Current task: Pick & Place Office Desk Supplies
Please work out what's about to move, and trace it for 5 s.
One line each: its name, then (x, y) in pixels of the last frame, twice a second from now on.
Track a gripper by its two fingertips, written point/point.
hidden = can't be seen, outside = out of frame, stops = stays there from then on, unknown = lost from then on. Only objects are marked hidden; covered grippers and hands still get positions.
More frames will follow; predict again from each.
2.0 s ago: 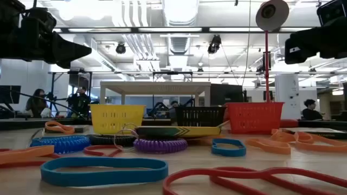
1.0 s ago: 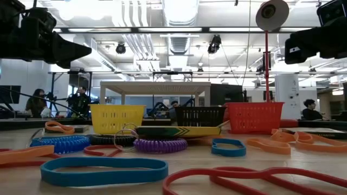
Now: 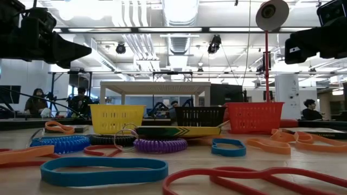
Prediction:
red plastic basket: (254, 118) (254, 118) (254, 118) (254, 118) (254, 118) (254, 118) (251, 109) (223, 74) (188, 47) (186, 59) (185, 71)
black plastic basket: (200, 119) (200, 119) (200, 119) (200, 119) (200, 119) (200, 119) (196, 119) (190, 119) stops
robot's right gripper: (295, 36)/(292, 37) (286, 6)/(284, 8) (259, 39)/(258, 42) (281, 81)/(270, 82) (272, 102)/(259, 100) (282, 106)/(268, 106) (271, 110)/(269, 109) (247, 55)/(246, 55) (188, 53)/(188, 53) (187, 70)/(187, 70) (186, 73)/(186, 73)

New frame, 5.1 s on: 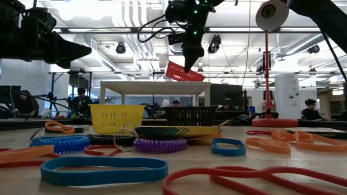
red plastic basket: (185, 74) (184, 77) (182, 76) (180, 76) (178, 76) (178, 76) (178, 76) (178, 76) (178, 76) hidden hidden
black plastic basket: (190, 119) (190, 119) (190, 119) (190, 119) (190, 119) (190, 119) (190, 119) (186, 117) (175, 91) (172, 65) (179, 68)
robot's right gripper: (186, 73)/(186, 72) (182, 72)/(182, 72) (175, 70)/(175, 70) (175, 70)/(175, 70) (174, 49)/(175, 50) (224, 56)/(219, 58) (217, 94)/(207, 91) (213, 114)/(205, 112) (199, 90)/(198, 90) (181, 31)/(181, 31) (187, 56)/(187, 56)

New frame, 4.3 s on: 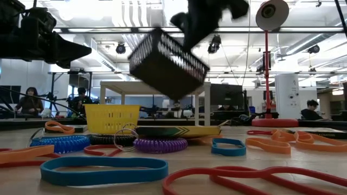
black plastic basket: (169, 64) (176, 67) (183, 70) stops
robot's left gripper: (92, 52)/(91, 51) (92, 52)/(91, 51) (92, 53)/(91, 52) (92, 53)/(91, 52) (92, 53)/(91, 52) (92, 53)/(92, 53) (92, 53)/(92, 53) (92, 53)/(92, 53) (92, 52)/(92, 52) (82, 6)/(81, 4) (91, 32)/(91, 31)
robot's right gripper: (185, 49)/(185, 49) (186, 42)/(186, 42) (190, 64)/(190, 63) (183, 60)/(183, 58) (204, 43)/(205, 43) (213, 67)/(214, 67) (215, 66)/(215, 66) (232, 74)/(233, 74) (210, 34)/(210, 36) (213, 25)/(213, 28) (224, 22)/(222, 25)

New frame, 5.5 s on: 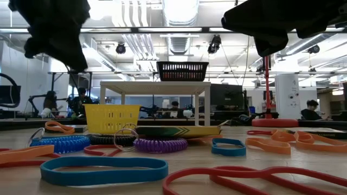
yellow plastic basket: (112, 119) (112, 119) (115, 119) (114, 119) (114, 119) (114, 119) (114, 118) (113, 118) (117, 110) (122, 67) (121, 62)
robot's left gripper: (83, 73)/(88, 70) (85, 97)/(99, 95) (91, 105)/(96, 105) (92, 91)/(93, 91) (91, 89)/(94, 88) (89, 110)/(101, 104) (99, 106)/(102, 105) (96, 109)/(105, 104) (104, 107)/(105, 107) (112, 47)/(113, 46) (110, 55)/(112, 54)

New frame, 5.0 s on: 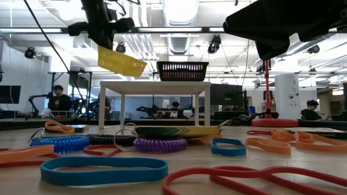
yellow plastic basket: (121, 62) (131, 70) (136, 71) (135, 72) (135, 72) (136, 73) (138, 73) stops
robot's left gripper: (110, 55)/(112, 54) (119, 64)/(121, 64) (123, 67)/(126, 66) (122, 60)/(131, 58) (102, 68)/(107, 67) (117, 74)/(118, 74) (121, 70)/(123, 70) (122, 69)/(124, 69) (125, 61)/(127, 61) (128, 22)/(128, 22) (116, 42)/(116, 41)
robot's right gripper: (225, 26)/(224, 29) (225, 26)/(224, 29) (225, 26)/(224, 29) (225, 26)/(224, 29) (224, 24)/(223, 27) (224, 23)/(223, 26) (222, 24)/(221, 27) (219, 25)/(218, 28) (219, 25)/(218, 28) (231, 43)/(231, 46) (273, 86)/(270, 89)

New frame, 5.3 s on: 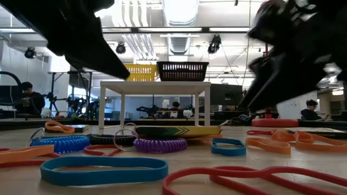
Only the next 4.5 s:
Crayola crayon box: (178, 132) (178, 132) (172, 121) (179, 105) (181, 100) (181, 99) (183, 96) (183, 77) (190, 33) (193, 32)
robot's left gripper: (129, 77)/(129, 77) (136, 79)/(136, 79) (137, 78)/(137, 78) (165, 53)/(167, 49) (181, 83)/(184, 81) (180, 88)/(181, 88) (187, 77)/(188, 76) (189, 58)/(190, 56) (148, 26)/(149, 22) (129, 26)/(133, 27)
robot's right gripper: (248, 114)/(239, 111) (223, 131)/(204, 116) (203, 125)/(202, 124) (212, 89)/(212, 89) (206, 89)/(206, 89) (207, 76)/(204, 77) (219, 95)/(211, 92) (204, 73)/(203, 73) (204, 25)/(204, 25) (200, 32)/(200, 32)

